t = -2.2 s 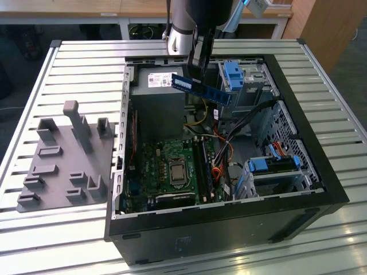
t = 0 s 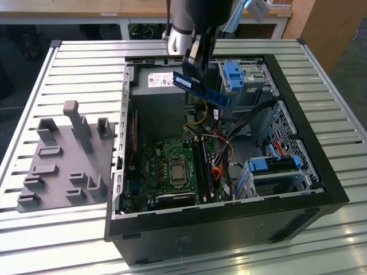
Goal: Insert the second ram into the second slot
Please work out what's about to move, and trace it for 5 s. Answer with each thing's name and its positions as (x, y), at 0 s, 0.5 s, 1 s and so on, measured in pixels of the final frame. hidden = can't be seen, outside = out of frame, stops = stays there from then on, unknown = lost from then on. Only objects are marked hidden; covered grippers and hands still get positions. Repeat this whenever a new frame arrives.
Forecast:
blue RAM stick: (201, 90) (201, 90) (201, 90) (201, 90) (201, 91) (202, 92) (202, 94) (202, 95) stops

